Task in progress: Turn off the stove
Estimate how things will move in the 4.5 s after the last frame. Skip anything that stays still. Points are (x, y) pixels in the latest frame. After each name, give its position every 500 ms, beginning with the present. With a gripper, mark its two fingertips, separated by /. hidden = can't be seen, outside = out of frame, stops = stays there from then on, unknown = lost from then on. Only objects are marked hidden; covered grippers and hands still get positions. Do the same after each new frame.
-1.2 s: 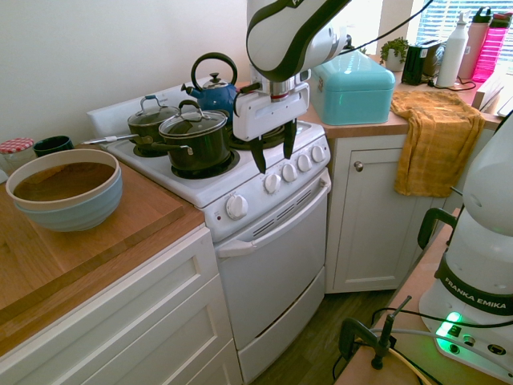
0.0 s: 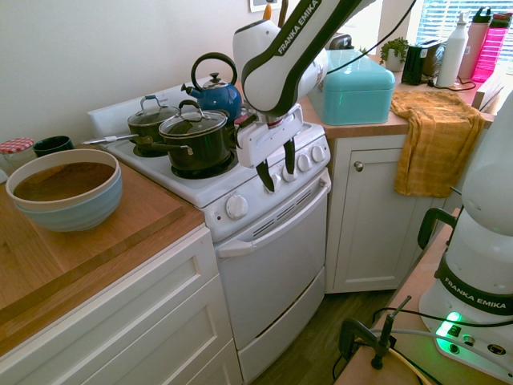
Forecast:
robot gripper: (273, 191)/(291, 174) (277, 186)/(288, 175) (277, 182)/(281, 177) (275, 180)/(277, 178) (274, 180)/(276, 178) (276, 180)/(278, 178) (280, 180)/(282, 179) (281, 185)/(283, 183) stops

